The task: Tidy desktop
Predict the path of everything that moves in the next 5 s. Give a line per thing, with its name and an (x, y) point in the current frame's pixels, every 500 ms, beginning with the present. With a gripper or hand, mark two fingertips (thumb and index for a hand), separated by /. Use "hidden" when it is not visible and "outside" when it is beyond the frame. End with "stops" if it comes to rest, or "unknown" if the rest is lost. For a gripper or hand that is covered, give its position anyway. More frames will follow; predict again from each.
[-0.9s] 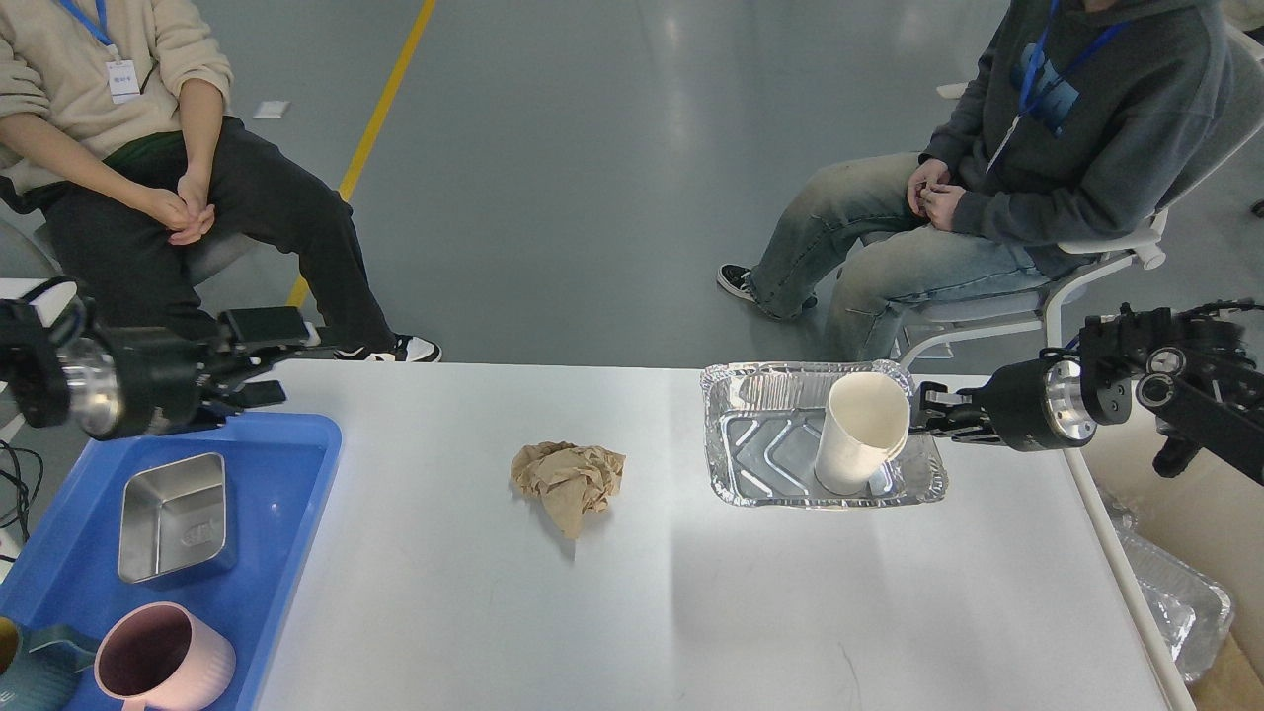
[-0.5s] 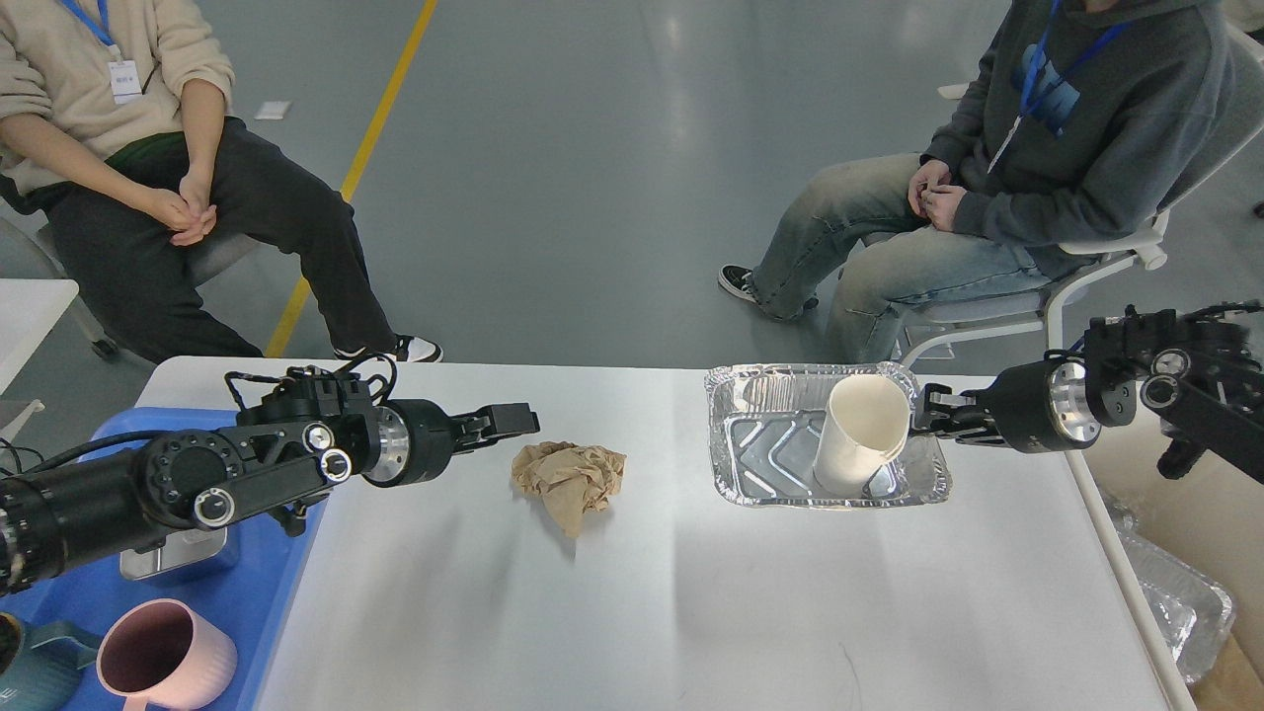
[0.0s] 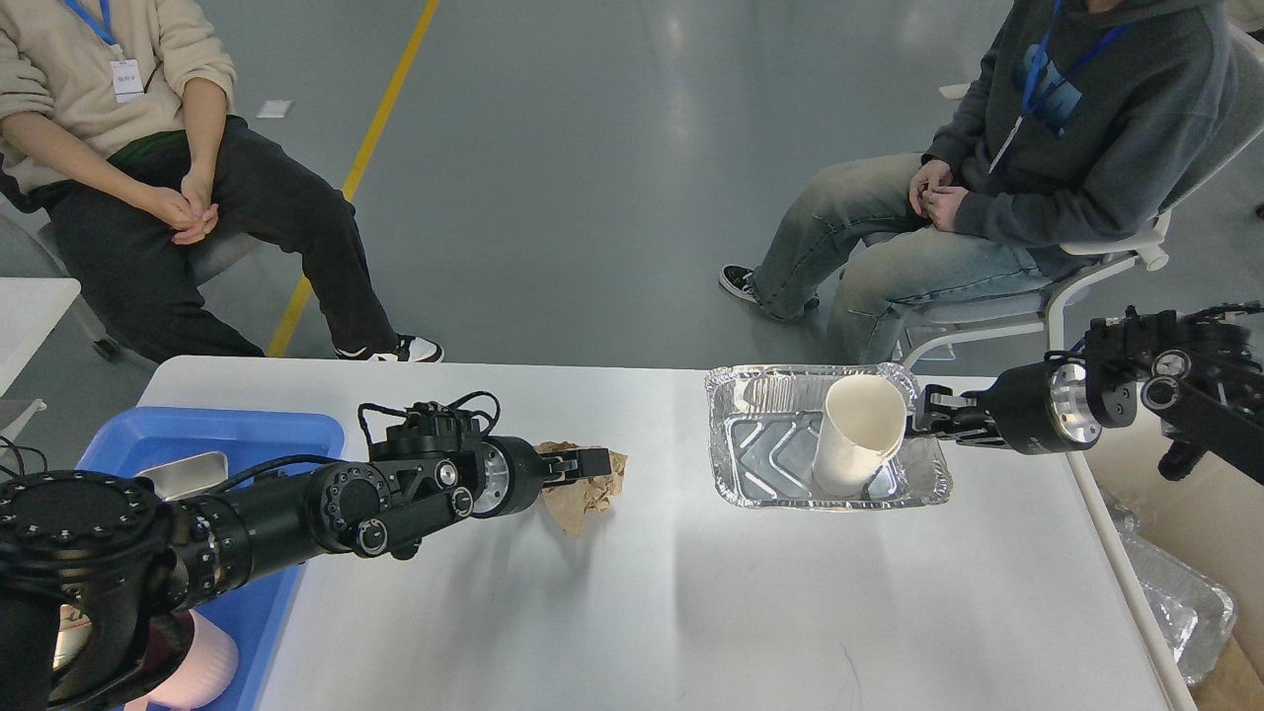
crumpled brown paper: (571, 484) (579, 484) (584, 488) (594, 488) (585, 459) (415, 330) (338, 211) (477, 265) (660, 341) (780, 395) (790, 411)
aluminium foil tray: (828, 436) (835, 440) (841, 444) (845, 444) (845, 444) (847, 446) (847, 450) (850, 448) stops
white paper cup: (859, 434) (869, 436) (873, 440) (875, 439) (877, 439) (879, 442) (877, 446) (884, 445) (888, 440) stops
robot's left gripper: (605, 456)/(542, 467) (603, 463)/(544, 472) (604, 496)/(564, 498) (596, 498)/(596, 498) (573, 457)/(573, 457) (408, 347)/(408, 347) (330, 224)/(330, 224) (491, 254)/(491, 254) (715, 371)/(715, 371) (775, 409)/(775, 409) (827, 407)/(753, 397)
robot's right gripper: (892, 422)/(892, 422) (901, 426)/(901, 426) (906, 429)/(906, 429) (910, 430)/(910, 430) (908, 429)/(908, 429) (911, 435)/(911, 435) (912, 440)/(912, 440) (914, 437)/(914, 437) (923, 434)/(923, 434) stops

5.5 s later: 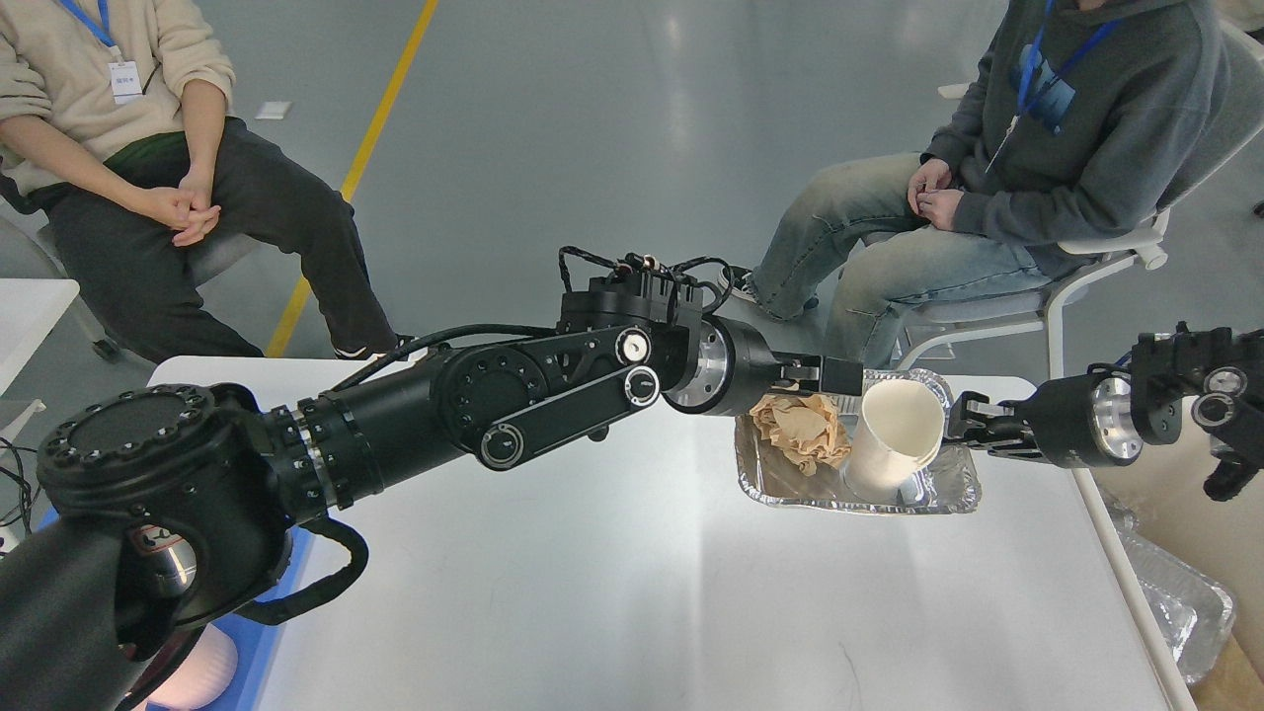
crumpled brown paper: (798, 425) (788, 416) (786, 416) (789, 412) (803, 406) (949, 397) (1192, 389) (1238, 451) (1177, 501) (1136, 551) hidden
aluminium foil tray: (855, 440) (850, 440) (848, 442) (850, 438) (863, 432) (996, 433) (1209, 442) (1251, 500) (1199, 546) (1165, 600) (1165, 600)
white paper cup: (893, 434) (891, 434) (889, 436) (893, 433) (906, 428) (1031, 431) (1239, 446) (1262, 524) (1205, 554) (1161, 615) (1165, 618)
grey office chair: (1076, 247) (1076, 247) (1076, 247) (1076, 247) (1075, 242) (1068, 233) (1059, 226) (1047, 215) (1028, 201) (1015, 192) (1012, 188)
person's left hand on the left: (197, 200)/(201, 219) (197, 200)/(201, 219) (197, 200)/(205, 219) (199, 201)/(207, 219) (201, 200)/(209, 218) (201, 200)/(209, 217) (201, 200)/(209, 217) (201, 200)/(209, 217) (206, 204)/(224, 238) stops
person's left hand on the right: (924, 190)/(916, 213) (923, 184)/(911, 201) (927, 184)/(918, 201) (925, 185)/(917, 201) (918, 186)/(908, 201) (910, 184)/(896, 200) (905, 182)/(887, 196) (891, 170)/(877, 190) (878, 130)/(866, 149) (892, 85)/(875, 84) (905, 69)/(891, 67)
person's right hand on the right: (928, 190)/(918, 198) (933, 183)/(906, 194) (934, 177)/(906, 187) (930, 182)/(907, 192) (921, 185)/(899, 197) (909, 183)/(888, 196) (901, 178)/(879, 194) (893, 172)/(875, 184) (883, 151)/(865, 162) (880, 134)/(863, 144) (883, 125)/(872, 135)
robot's left gripper: (853, 377)/(770, 373) (618, 185)/(564, 236) (295, 143)/(305, 228) (406, 262)/(430, 334) (428, 280)/(460, 349) (418, 277)/(453, 345) (420, 276)/(457, 342) (427, 270)/(466, 336) (427, 271)/(467, 337) (424, 274)/(464, 340) (406, 276)/(450, 340)
robot's right gripper: (922, 429)/(922, 429) (917, 430)/(917, 430) (915, 433)/(915, 433) (918, 432)/(918, 432) (924, 425)/(924, 425) (1058, 422)/(1058, 422) outside outside outside outside (1051, 254)/(994, 317)

